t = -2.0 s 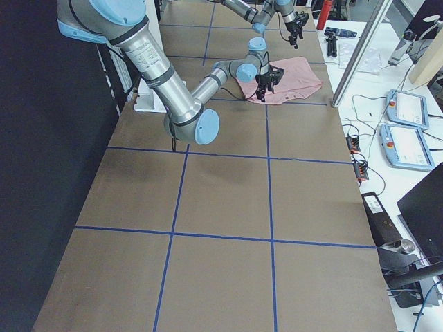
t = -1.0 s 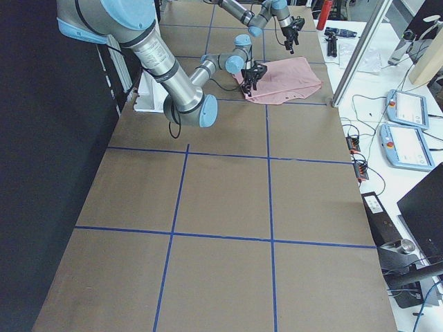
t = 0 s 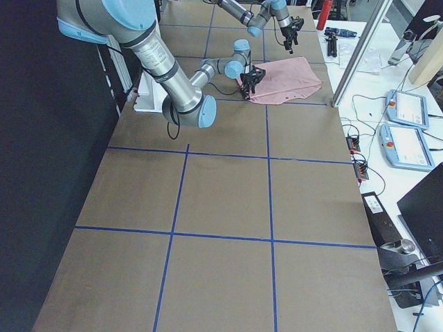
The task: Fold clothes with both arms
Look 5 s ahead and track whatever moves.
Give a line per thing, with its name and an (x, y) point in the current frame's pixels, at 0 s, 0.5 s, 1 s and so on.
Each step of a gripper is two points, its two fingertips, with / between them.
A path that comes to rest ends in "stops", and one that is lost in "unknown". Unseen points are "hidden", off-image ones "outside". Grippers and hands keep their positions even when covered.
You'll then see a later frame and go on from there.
pink garment: (281, 81) (281, 81) (281, 81) (282, 81) (279, 82) (267, 88) (255, 95) (251, 96) stops
robot's left gripper: (296, 46)/(291, 55) (296, 46)/(291, 55) (296, 46)/(291, 55) (296, 46)/(291, 55) (296, 46)/(291, 55) (296, 47)/(291, 55) (293, 50)/(289, 57) (267, 55)/(264, 60) (229, 58)/(228, 62) (210, 69)/(210, 73) (206, 75)/(206, 78)
robot's right gripper: (253, 94)/(249, 100) (253, 95)/(248, 101) (253, 96)/(249, 101) (251, 98)/(251, 98) (252, 95)/(252, 96) (238, 101)/(238, 101) (215, 103)/(215, 103) (211, 103)/(211, 103) stops

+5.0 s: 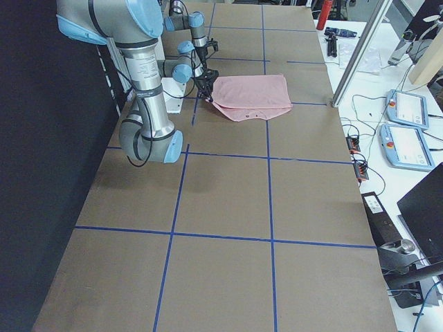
pink garment: (250, 96) (250, 96) (250, 96) (250, 96) (250, 96) (250, 96) (250, 96) (250, 96) (246, 96) (239, 96) (229, 96)
robot's left gripper: (205, 75)/(206, 78) (205, 78)/(206, 81) (205, 78)/(206, 81) (205, 78)/(206, 81) (205, 78)/(206, 81) (204, 79)/(205, 81) (204, 79)/(204, 81) (204, 80)/(204, 81) (204, 78)/(204, 78) (194, 52)/(194, 52) (197, 45)/(197, 46)
robot's right gripper: (212, 102)/(212, 102) (212, 102)/(212, 102) (212, 102)/(212, 102) (212, 102)/(212, 102) (212, 102)/(212, 102) (212, 102)/(212, 102) (212, 102)/(212, 102) (212, 102)/(212, 102) (212, 102)/(212, 102) (200, 87)/(199, 87) (197, 84)/(197, 85)

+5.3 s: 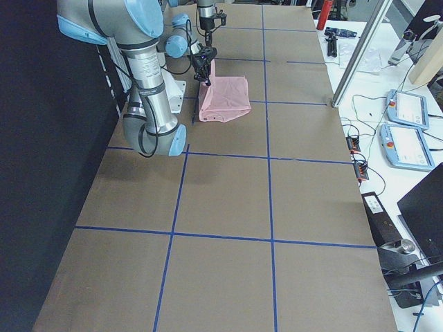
pink garment: (223, 97) (227, 98) (232, 98) (235, 99) stops
robot's left gripper: (210, 54)/(210, 54) (233, 64)/(233, 64) (248, 71)/(248, 71) (256, 67)/(255, 72) (264, 48)/(260, 55) (275, 15)/(268, 23) outside outside outside stops
robot's right gripper: (209, 86)/(209, 86) (232, 94)/(232, 94) (250, 102)/(250, 103) (263, 104)/(260, 110) (275, 100)/(272, 111) (288, 118)/(292, 132) (276, 178)/(284, 197) (242, 215)/(245, 239) (238, 217)/(238, 241) stops

